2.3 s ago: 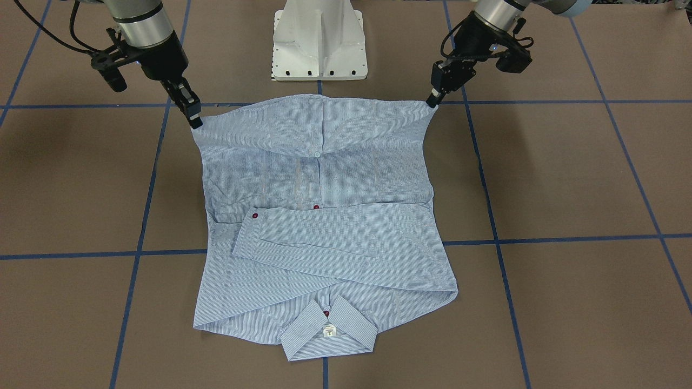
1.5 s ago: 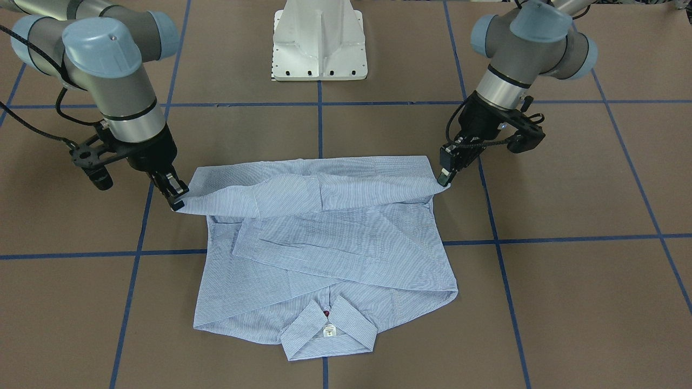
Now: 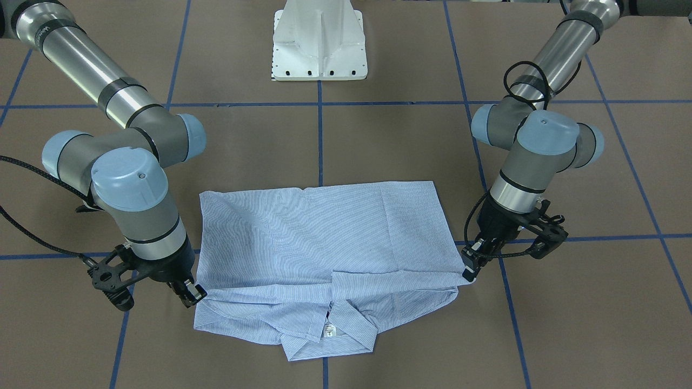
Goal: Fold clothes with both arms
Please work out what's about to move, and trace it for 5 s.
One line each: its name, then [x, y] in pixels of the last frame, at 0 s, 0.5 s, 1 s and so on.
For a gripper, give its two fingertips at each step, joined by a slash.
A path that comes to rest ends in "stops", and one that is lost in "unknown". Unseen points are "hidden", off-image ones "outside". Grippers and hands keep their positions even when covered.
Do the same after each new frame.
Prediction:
light blue striped shirt: [327, 263] [327, 262] [327, 261] [327, 261] [327, 261] [327, 261] [314, 246] [297, 226] [286, 196] [275, 164] [271, 152]
robot's left gripper: [468, 278]/[467, 278] [476, 288]/[469, 292] [501, 278]/[479, 290] [503, 262]/[478, 271] [503, 260]/[477, 269] [509, 258]/[484, 268] [512, 257]/[487, 267] [506, 252]/[481, 260] [477, 236]/[451, 242] [435, 202]/[408, 205] [403, 158]/[376, 162]
robot's right gripper: [192, 303]/[191, 302] [200, 319]/[190, 310] [200, 318]/[175, 289] [212, 236]/[193, 215] [209, 204]/[191, 185] [213, 200]/[202, 189] [211, 198]/[211, 198] [201, 146]/[201, 146] [229, 50]/[229, 50] [235, 32]/[218, 23] [232, 93]/[210, 78]

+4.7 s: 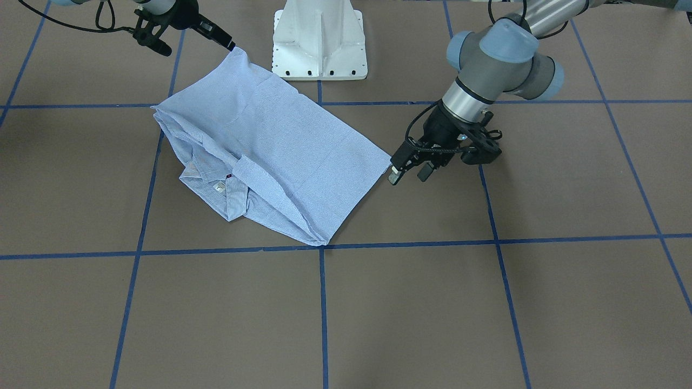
light blue striped shirt: [271, 152] [271, 152] [272, 152] [275, 154] [279, 155] [283, 158] [306, 193] [317, 209] stops
robot's left gripper: [419, 181]/[392, 183] [398, 154]/[372, 159] [398, 160]/[375, 166] [394, 163]/[382, 167] [391, 164]/[389, 164] [402, 178]/[402, 178] [411, 260]/[411, 260] [406, 306]/[400, 308] [451, 278]/[427, 281] [517, 230]/[495, 228] [523, 225]/[501, 223]
robot's right gripper: [233, 49]/[210, 36] [233, 111]/[212, 96] [233, 118]/[212, 103] [233, 118]/[212, 103] [232, 118]/[211, 103] [233, 117]/[212, 101] [237, 117]/[215, 102] [251, 125]/[229, 111] [280, 150]/[258, 138] [307, 169]/[294, 166] [291, 194]/[291, 194]

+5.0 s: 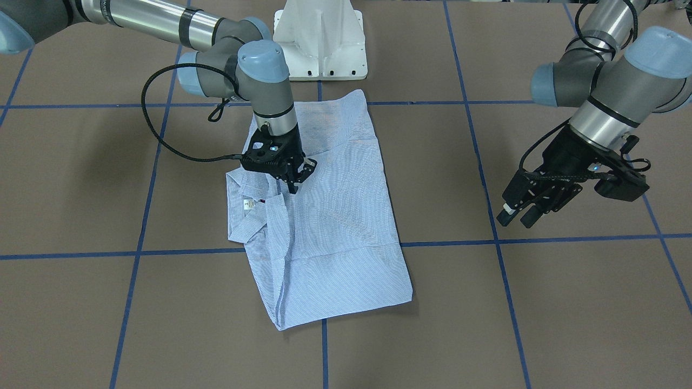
robot's left gripper: [523, 225]/[501, 223] [523, 226]/[500, 223] [528, 225]/[506, 223] [531, 220]/[509, 217] [532, 220]/[510, 217] [531, 219]/[509, 216] [530, 219]/[507, 216] [530, 218]/[507, 215] [531, 217]/[509, 215] stops
robot's right gripper: [294, 192]/[294, 192] [244, 215]/[244, 215] [226, 205]/[226, 205] [240, 160]/[240, 160] [268, 132]/[256, 124] [267, 124]/[252, 115] [264, 123]/[249, 114] [265, 121]/[250, 112] [269, 120]/[257, 113] [266, 117]/[265, 116] [265, 109]/[264, 109]

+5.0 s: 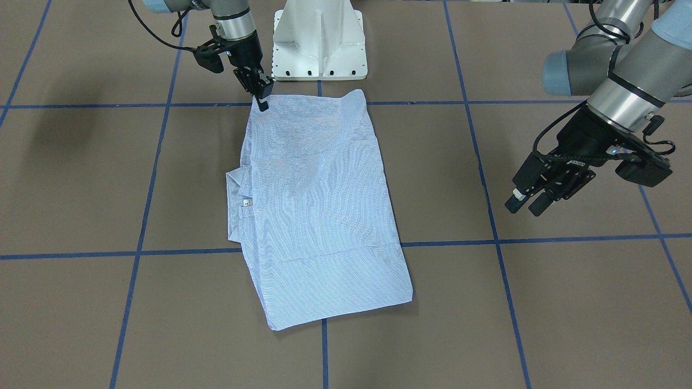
light blue striped shirt: [320, 211] [318, 204] [316, 198] [315, 197] stops
robot's left gripper: [532, 214]/[510, 210] [530, 210]/[507, 207] [487, 172]/[467, 169] [413, 128]/[393, 127] [387, 105]/[369, 106] [373, 89]/[357, 92] [372, 89]/[357, 92] [370, 89]/[358, 91] [367, 89]/[360, 91] [366, 87]/[365, 87] [370, 68]/[370, 68]
robot's right gripper: [265, 110]/[264, 110] [263, 102]/[262, 101] [267, 94]/[266, 94] [269, 92]/[268, 92] [269, 91]/[268, 91] [272, 90]/[271, 90] stops

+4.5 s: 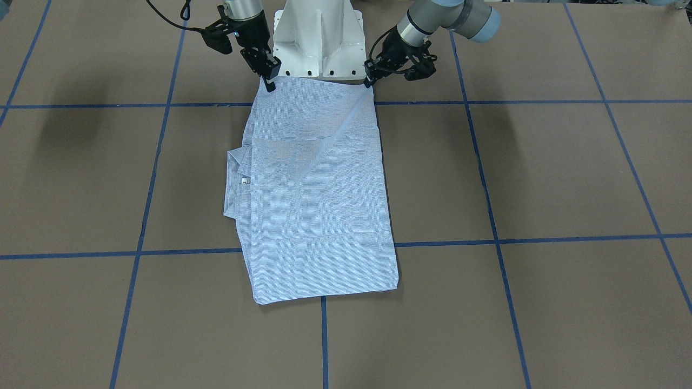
light blue striped shirt: [316, 193] [318, 192] [320, 190] [322, 193] [323, 207] [323, 221] [323, 228] [323, 235] [323, 242] stops
robot's left gripper: [366, 86]/[366, 86] [370, 66]/[370, 66] [371, 69]/[371, 68] [380, 116]/[380, 116] [378, 159]/[378, 159] [386, 196]/[385, 196] [387, 234]/[386, 234] [392, 258]/[392, 259] [400, 277]/[396, 279] [427, 286]/[406, 293] [471, 285]/[449, 289]
robot's right gripper: [272, 91]/[271, 90] [272, 84]/[271, 83] [270, 71]/[269, 71] [268, 113]/[267, 112] [260, 153]/[259, 152] [265, 205]/[264, 204] [259, 242]/[258, 241] [269, 269]/[268, 268] [279, 295]/[265, 284] [273, 316]/[242, 290] [286, 266]/[269, 254]

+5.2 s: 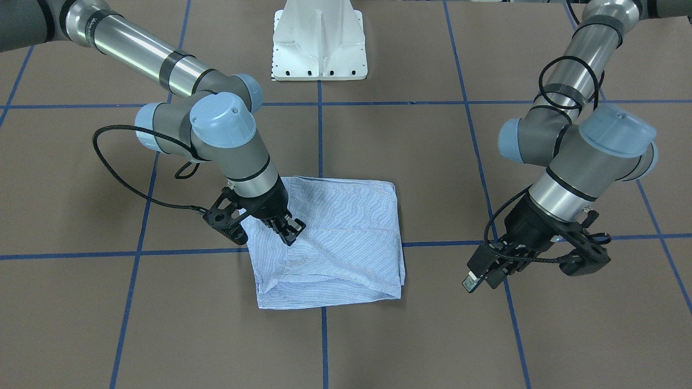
robot's left gripper: [489, 285]/[467, 288] [507, 286]/[485, 289] [509, 286]/[487, 289] [508, 284]/[486, 287] [507, 274]/[486, 276] [531, 245]/[509, 243] [598, 219]/[571, 208] [679, 200]/[638, 183] outside outside outside
robot's right gripper: [294, 244]/[289, 240] [307, 224]/[307, 224] [267, 266]/[267, 266] [243, 300]/[243, 300] [262, 281]/[262, 281] [238, 245]/[238, 245] [157, 241]/[129, 233] [34, 231]/outside outside outside outside

